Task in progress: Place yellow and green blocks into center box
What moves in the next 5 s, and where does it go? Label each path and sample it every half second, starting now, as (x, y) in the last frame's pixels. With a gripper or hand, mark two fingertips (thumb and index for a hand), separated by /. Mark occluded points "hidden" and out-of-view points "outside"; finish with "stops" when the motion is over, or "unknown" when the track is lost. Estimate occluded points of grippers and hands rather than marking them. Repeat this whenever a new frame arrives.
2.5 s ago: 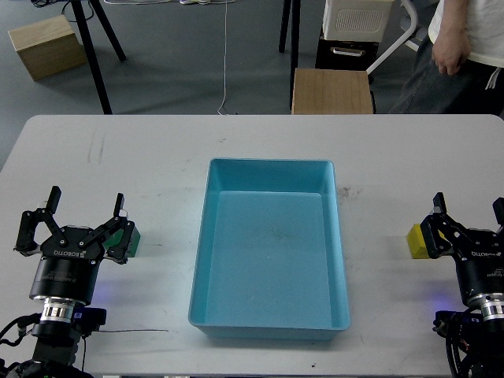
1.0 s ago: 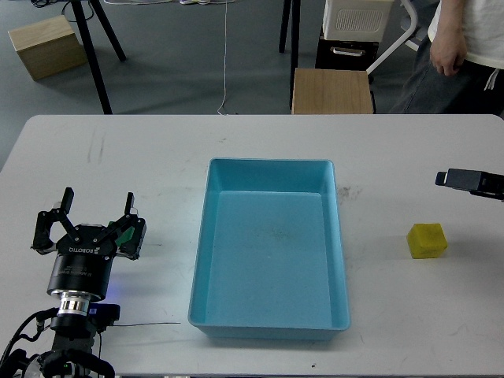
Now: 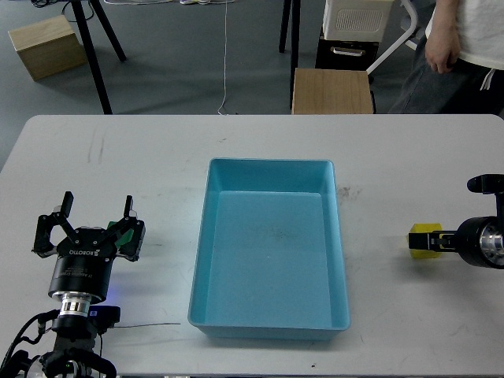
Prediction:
yellow block: (426, 240) (424, 216) (373, 95) (293, 148) (286, 194) (279, 240) (276, 259) stops
bystander's hand: (453, 63)/(443, 72) (455, 64)/(445, 73) (465, 68)/(453, 79) outside outside outside outside outside outside outside (501, 57)/(499, 68)
robot's left gripper: (77, 194)/(132, 199) (75, 195)/(131, 199) (75, 195)/(130, 200) (75, 194)/(130, 199) (66, 185)/(122, 189) (66, 177)/(122, 182) (7, 82)/(74, 105) outside (78, 7)/outside (146, 197)/(125, 156) (135, 244)/(120, 208)
robot's right gripper: (413, 237)/(450, 239) (428, 238)/(430, 238) (384, 92)/(385, 92) (295, 142)/(295, 141) (269, 251)/(268, 241) (275, 273)/(275, 230) (219, 40)/(249, 8) outside outside outside outside

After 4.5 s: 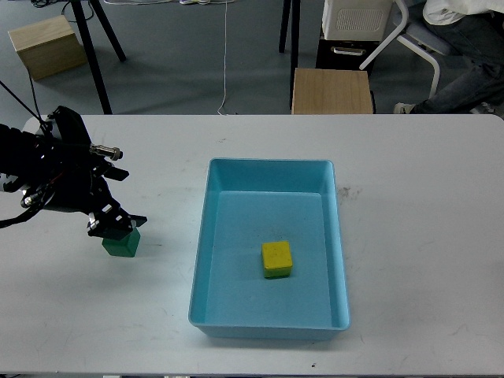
green block: (121, 239) (121, 239) (118, 229) (123, 220) (131, 187) (137, 106) (252, 191) (296, 240) (291, 245) (289, 251) (289, 251)
bystander's hand: outside (501, 57)/(499, 68) (485, 62)/(482, 77) (482, 55)/(477, 69) (484, 53)/(479, 64) (487, 58)/(481, 69) (499, 63)/(495, 75) outside outside outside outside
robot's left gripper: (145, 199)/(125, 158) (135, 244)/(120, 208) (119, 236)/(106, 208) (120, 230)/(110, 211) (126, 198)/(121, 191) (133, 92)/(128, 83) (269, 189)/(268, 176) (292, 245)/(291, 231) (284, 256)/(281, 223) (281, 252)/(278, 203) (296, 114)/(270, 91)

